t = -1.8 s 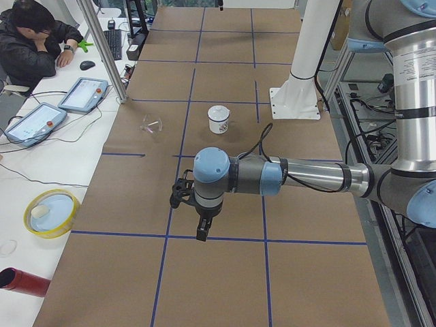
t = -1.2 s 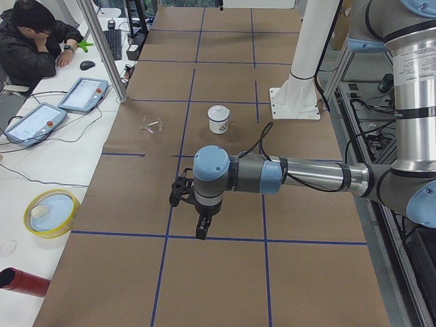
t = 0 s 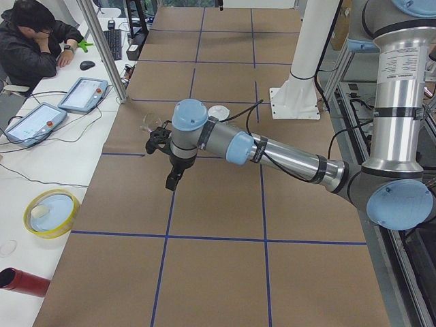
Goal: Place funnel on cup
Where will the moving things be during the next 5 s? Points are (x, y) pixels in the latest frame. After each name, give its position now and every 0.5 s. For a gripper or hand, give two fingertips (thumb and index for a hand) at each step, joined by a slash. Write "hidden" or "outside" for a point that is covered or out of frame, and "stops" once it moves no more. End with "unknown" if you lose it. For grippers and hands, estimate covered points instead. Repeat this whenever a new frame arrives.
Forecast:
white round lid: (219, 112) (219, 112) (219, 112) (219, 112) (219, 112) (219, 112) (221, 115) (223, 118) (225, 120) (225, 132) (224, 143)
human hand on the left: (47, 34)/(48, 31) (47, 34)/(48, 31) (46, 34)/(47, 31) (46, 34)/(47, 31) (46, 34)/(47, 31) (46, 34)/(47, 31) (46, 35)/(47, 32) (47, 36)/(48, 33) (48, 37)/(48, 33) (56, 42)/(59, 42) (65, 48)/(71, 50)
robot's left gripper: (172, 190)/(184, 169) (188, 145)/(192, 127) (207, 113)/(206, 98) (215, 112)/(213, 100) (217, 114)/(215, 103) (219, 114)/(217, 103) (220, 111)/(220, 106) (221, 102)/(220, 98) (226, 118)/(226, 113) (224, 138)/(224, 133) (226, 144)/(225, 138)

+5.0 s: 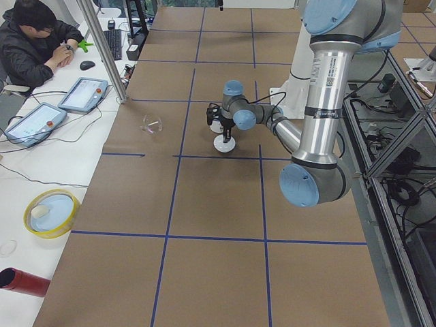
robot's left gripper: (226, 144)/(225, 138) (226, 144)/(225, 139) (225, 145)/(225, 136) (211, 136)/(209, 122) (182, 123)/(174, 107) (157, 117)/(145, 103) (154, 124)/(142, 112) (150, 122)/(145, 117) (145, 114)/(144, 113) (143, 101)/(143, 101) (146, 115)/(140, 109)

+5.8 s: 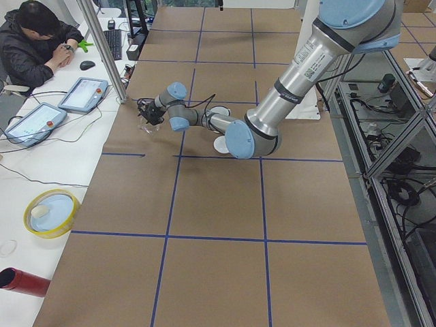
clear glass funnel: (149, 124) (149, 119) (149, 115) (165, 110) (187, 105) (209, 101) (216, 104) (219, 109) stops
robot's left gripper: (147, 123)/(140, 116) (145, 121)/(140, 116) (142, 113)/(142, 112) (152, 90)/(152, 90) (182, 84)/(181, 83) (204, 94)/(203, 94) (212, 101)/(212, 101) (214, 106)/(214, 106) (216, 108)/(213, 104) (212, 112)/(209, 101) (186, 146)/(191, 132)

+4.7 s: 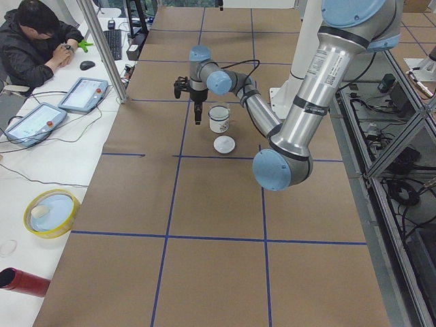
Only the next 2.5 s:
robot's left gripper: (200, 123)/(200, 110) (179, 172)/(188, 155) (187, 226)/(197, 204) (198, 241)/(205, 217) (200, 242)/(207, 217) (205, 244)/(211, 219)

